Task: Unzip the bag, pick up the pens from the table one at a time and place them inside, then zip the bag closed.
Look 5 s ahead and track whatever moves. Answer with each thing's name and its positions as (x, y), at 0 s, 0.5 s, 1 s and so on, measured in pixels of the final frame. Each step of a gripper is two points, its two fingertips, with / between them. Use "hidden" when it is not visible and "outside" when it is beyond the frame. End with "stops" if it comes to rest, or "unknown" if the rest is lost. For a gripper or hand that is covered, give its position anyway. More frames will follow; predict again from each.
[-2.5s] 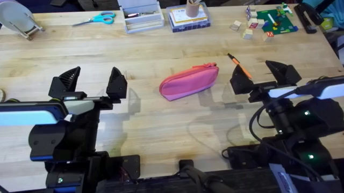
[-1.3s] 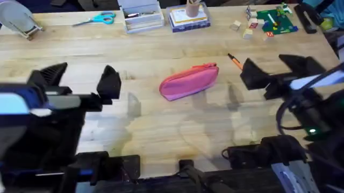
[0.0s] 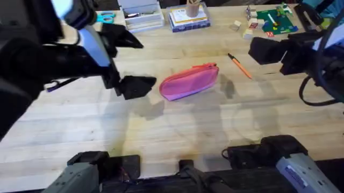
robot's left gripper: (144, 46)/(157, 75) (168, 67)/(173, 90) (170, 71)/(175, 92) (173, 81)/(173, 81) stops
robot's right gripper: (256, 37)/(290, 33) (256, 37)/(290, 33) (256, 37)/(290, 33) (249, 39)/(281, 36) (223, 34)/(245, 30) (209, 41)/(225, 43) (202, 49)/(220, 48) (196, 62)/(214, 60) (200, 63)/(211, 61) (205, 65)/(208, 65) (206, 64)/(206, 64)

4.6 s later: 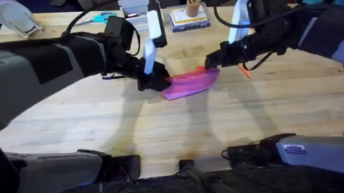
robot's left gripper: (173, 81)/(173, 81) (173, 81)/(173, 81) (173, 81)/(173, 81) (173, 81)/(173, 81) (173, 81)/(173, 81) (172, 81)/(172, 81) (172, 80)/(172, 81) (170, 70)/(175, 92) (161, 61)/(168, 84) (141, 49)/(153, 76) (139, 50)/(151, 76)
robot's right gripper: (206, 65)/(207, 65) (206, 62)/(206, 62) (205, 62)/(205, 62) (186, 65)/(186, 65) (167, 71)/(167, 71) (158, 76)/(166, 71) (172, 79)/(190, 68) (179, 73)/(197, 57) (188, 69)/(203, 45) (202, 66)/(206, 32) (203, 58)/(203, 43)

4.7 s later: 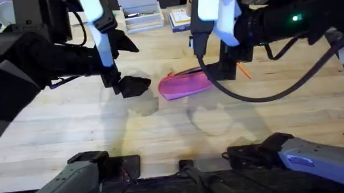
robot's right gripper: (203, 66)/(206, 31) (203, 54)/(203, 53) (195, 67)/(195, 67) (191, 70)/(191, 69) (189, 77)/(189, 77) (190, 90)/(186, 69) (190, 90)/(186, 69) (193, 78)/(193, 53) (221, 48)/(238, 24) (246, 42)/(270, 30) (246, 44)/(269, 33)

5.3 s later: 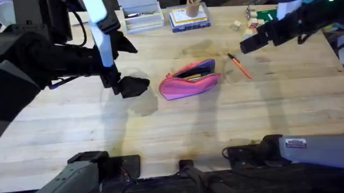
orange pen with black tip: (240, 66) (240, 66) (240, 66) (240, 66) (240, 66) (240, 66) (239, 64) (224, 60) (208, 56) (192, 52) (192, 60)
robot's right gripper: (242, 48)/(264, 38) (235, 58)/(253, 50) (235, 57)/(253, 49) (232, 60)/(250, 54) (229, 67)/(246, 62) (238, 65)/(239, 65) (239, 62)/(239, 62) (237, 35)/(237, 35) (204, 28)/(204, 28) (196, 55)/(196, 55) (197, 66)/(197, 66)

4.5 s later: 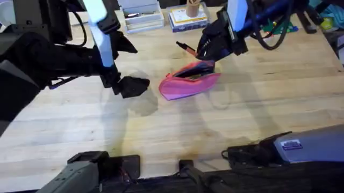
orange pen with black tip: (192, 52) (192, 60) (192, 68) (190, 74) (189, 77) stops
robot's left gripper: (138, 50)/(150, 77) (138, 50)/(150, 77) (137, 51)/(149, 77) (137, 51)/(149, 77) (137, 51)/(149, 77) (137, 51)/(149, 77) (137, 51)/(149, 77) (136, 55)/(146, 82) (142, 64)/(147, 88) stops
robot's right gripper: (196, 55)/(196, 55) (197, 66)/(197, 66) (199, 73)/(199, 73) (191, 72)/(191, 72) (187, 79)/(187, 79) (192, 90)/(183, 69) (189, 78)/(188, 54) (175, 65)/(187, 45) (159, 60)/(179, 49) (159, 59)/(179, 49) (156, 63)/(177, 55)

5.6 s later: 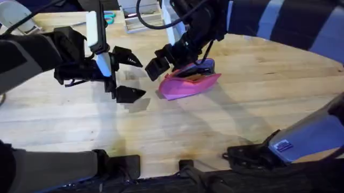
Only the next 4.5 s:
pink zippered pencil bag: (190, 79) (190, 81) (189, 82) (186, 81) (183, 80) stops
robot's left gripper: (143, 65)/(147, 89) (143, 65)/(147, 89) (143, 65)/(147, 89) (143, 65)/(147, 89) (147, 63)/(151, 87) (160, 68)/(161, 91) (162, 77)/(162, 77) stops
robot's right gripper: (152, 77)/(171, 70) (153, 84)/(167, 77) (160, 81)/(161, 81) (158, 75)/(158, 75) (154, 65)/(154, 65) (154, 65)/(154, 65) (157, 63)/(157, 63) (187, 49)/(187, 49) (219, 35)/(219, 35) (200, 42)/(214, 40)

